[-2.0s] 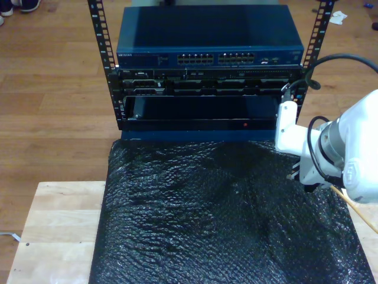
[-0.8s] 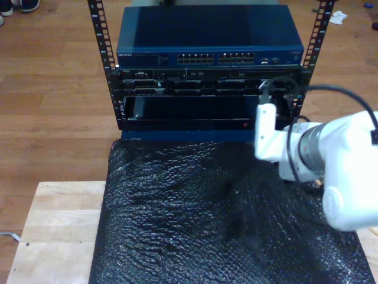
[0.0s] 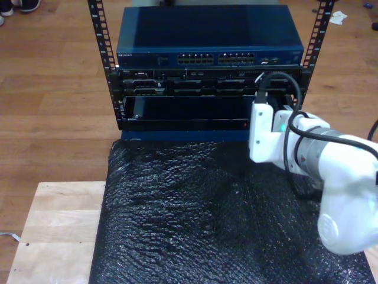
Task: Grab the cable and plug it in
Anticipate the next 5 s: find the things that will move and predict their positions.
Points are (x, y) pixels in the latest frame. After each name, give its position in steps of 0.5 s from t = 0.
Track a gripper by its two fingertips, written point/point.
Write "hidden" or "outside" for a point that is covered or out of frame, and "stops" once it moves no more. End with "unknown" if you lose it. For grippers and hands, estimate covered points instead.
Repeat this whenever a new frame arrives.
orange ethernet cable: (328, 189) (322, 180) (322, 186) (322, 193) (313, 176) (309, 164) (308, 158) (311, 151) stops
robot's right gripper: (272, 132)/(273, 128) (260, 114)/(260, 110) (242, 106)/(242, 102) (244, 111)/(245, 107) (239, 95)/(239, 91) (232, 88)/(232, 83) (231, 79)/(231, 75) (241, 72)/(241, 68) (248, 62)/(249, 58) (253, 66)/(254, 62) (259, 67)/(259, 63)

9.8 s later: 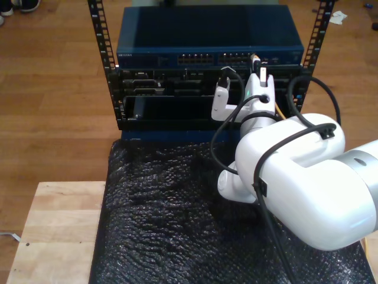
robot's right gripper: (258, 67)/(259, 64) (258, 67)/(259, 64) (256, 67)/(257, 64) (256, 67)/(257, 64) (256, 67)/(257, 64) (254, 64)/(254, 61) (256, 68)/(258, 58) (265, 97)/(269, 74) (310, 105)/(314, 76) outside outside

